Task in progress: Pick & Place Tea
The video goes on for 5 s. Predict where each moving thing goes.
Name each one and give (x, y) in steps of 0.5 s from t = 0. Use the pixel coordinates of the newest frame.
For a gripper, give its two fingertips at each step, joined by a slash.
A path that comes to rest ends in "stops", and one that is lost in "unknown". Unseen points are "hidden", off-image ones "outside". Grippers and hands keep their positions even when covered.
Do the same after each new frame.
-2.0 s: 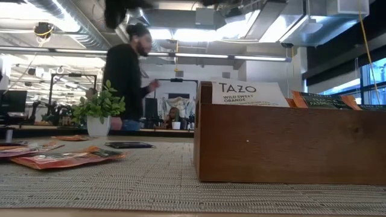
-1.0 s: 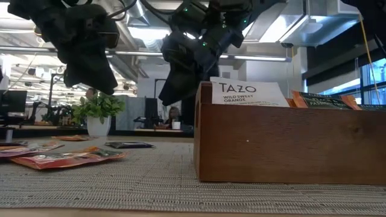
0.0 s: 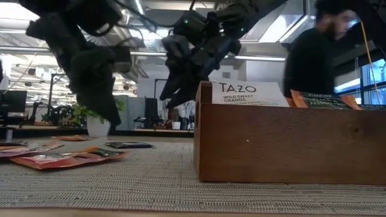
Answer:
black tea packet: (130, 145) (130, 145) (132, 144) (134, 143) (135, 141) (135, 140) (136, 128) (138, 112) hidden hidden hidden
robot's left gripper: (119, 124)/(119, 124) (114, 141)/(114, 141) (114, 148)/(114, 148) (114, 148)/(114, 148) (115, 147)/(115, 147) (118, 146)/(118, 146) (115, 132)/(115, 132) (129, 70)/(129, 70) outside outside outside
robot's right gripper: (161, 95)/(167, 103) (149, 122)/(156, 130) (146, 127)/(154, 136) (145, 129)/(153, 138) (141, 123)/(148, 133) (142, 125)/(146, 130) (145, 127)/(145, 127) (167, 70)/(167, 70) outside outside outside

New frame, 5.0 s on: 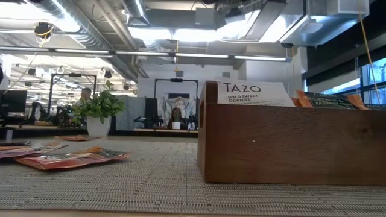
black tea packet: hidden hidden hidden hidden hidden (218, 8) (234, 31) (251, 32) (266, 16) (268, 13) (270, 14)
robot's left gripper: outside outside outside outside outside outside (231, 17)/(231, 17) (244, 17)/(244, 17) (254, 5)/(254, 5) (254, 4)/(254, 3) outside
robot's right gripper: outside outside outside outside outside outside outside outside/(265, 12) outside/(261, 1) outside outside

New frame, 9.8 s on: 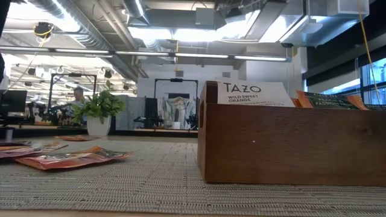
robot's left gripper: outside outside outside outside outside outside outside (127, 14)/(133, 5) (86, 33)/(86, 17) (67, 117)/(62, 109) (42, 144)/(33, 138)
robot's right gripper: outside outside (376, 17)/(375, 17) outside outside (383, 25)/(362, 45) outside outside/(247, 3) (202, 12)/(199, 28) (154, 42)/(154, 60) (133, 87)/(137, 105)

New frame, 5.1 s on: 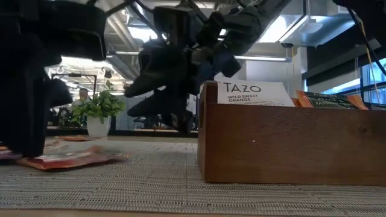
orange peach and passion fruit tea packet: (74, 159) (92, 154) (95, 153) (101, 154) (101, 153) (101, 152) (103, 150) (107, 151) (119, 115) (211, 62) (305, 26)
pinkish orange tea packet: (24, 152) (30, 154) (33, 154) (37, 153) (37, 153) (37, 153) (37, 153) (37, 153) (40, 138) (45, 143) (49, 151)
orange tea packet: (76, 138) (88, 138) (90, 138) (96, 138) (96, 138) (96, 138) (96, 138) (96, 138) (104, 138) stops
wooden tea box: (300, 139) (311, 139) (312, 139) (313, 140) (313, 140) (313, 140) (313, 140) (313, 140) (309, 140) stops
grey woven placemat: (188, 168) (198, 166) (199, 166) (201, 165) stops
robot's left gripper: (37, 153)/(27, 148) (61, 163)/(56, 161) (65, 164)/(63, 161) (67, 164)/(65, 162) (64, 165)/(61, 163) (70, 164)/(68, 161) (72, 163)/(71, 160) (74, 162)/(73, 160) (82, 136)/(81, 132) (139, 63)/(143, 52) (165, 77)/(170, 69)
robot's right gripper: (126, 86)/(130, 104) (127, 113)/(133, 131) (127, 115)/(135, 133) (127, 121)/(136, 138) (120, 115)/(129, 130) (130, 124)/(139, 138) (128, 122)/(137, 137) (133, 137)/(136, 141) (136, 106)/(136, 107) (232, 45)/(232, 45) (322, 6)/(322, 6)

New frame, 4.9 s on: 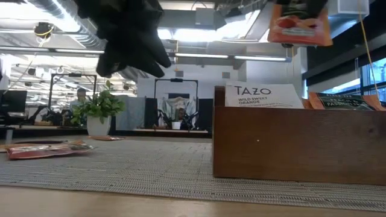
orange peach and passion fruit tea packet: (300, 17) (328, 64) (350, 104) (349, 111) stops
robot's left gripper: (162, 75)/(167, 67) (166, 78)/(169, 70) (165, 77)/(169, 70) (166, 78)/(169, 71) (166, 78)/(169, 71) (164, 78)/(167, 71) (173, 74)/(176, 66) (130, 105)/(130, 105) (114, 112)/(114, 112) (119, 126)/(119, 126) (117, 134)/(117, 134)
robot's right gripper: (311, 9)/(311, 9) (354, 36)/(354, 36) (373, 82)/(373, 82) (372, 85)/(370, 85) (385, 82)/(371, 85) outside/(363, 36) outside (234, 29)/(229, 40) (206, 26)/(202, 37) (199, 31)/(196, 40) (199, 35)/(196, 43)

